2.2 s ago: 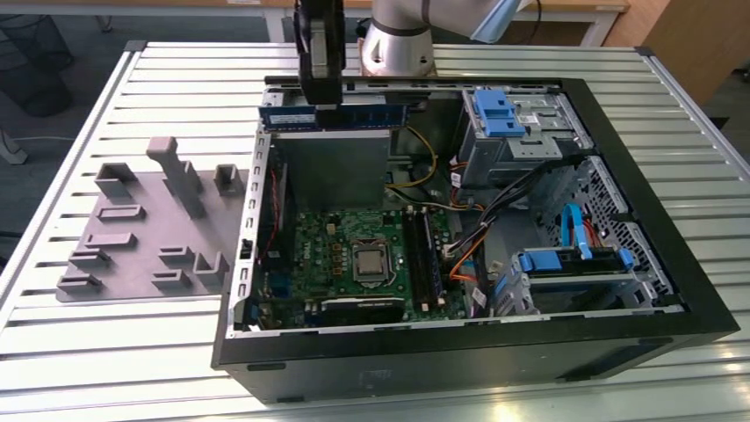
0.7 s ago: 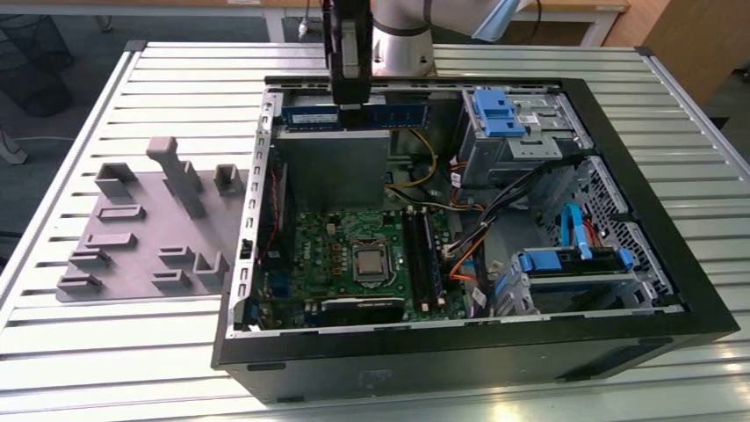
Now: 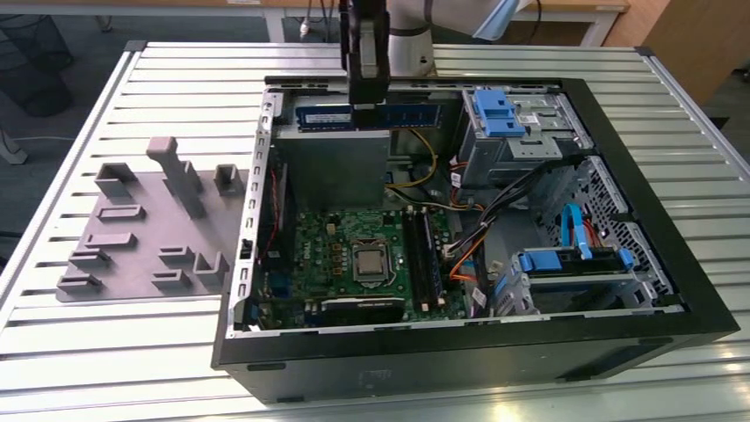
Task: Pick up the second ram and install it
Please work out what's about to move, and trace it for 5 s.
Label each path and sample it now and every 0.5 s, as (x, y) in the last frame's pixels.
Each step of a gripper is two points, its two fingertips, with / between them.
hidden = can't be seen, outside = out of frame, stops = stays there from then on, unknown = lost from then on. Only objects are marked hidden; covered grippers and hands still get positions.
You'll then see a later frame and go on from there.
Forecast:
blue RAM stick: (368, 117) (377, 117) (385, 117) (394, 117) (403, 117) (411, 117) stops
gripper: (363, 132)/(363, 134) (371, 131)/(371, 134) (378, 131)/(379, 134) (387, 131)/(387, 134) (396, 131)/(396, 134) (403, 131)/(403, 134) stops

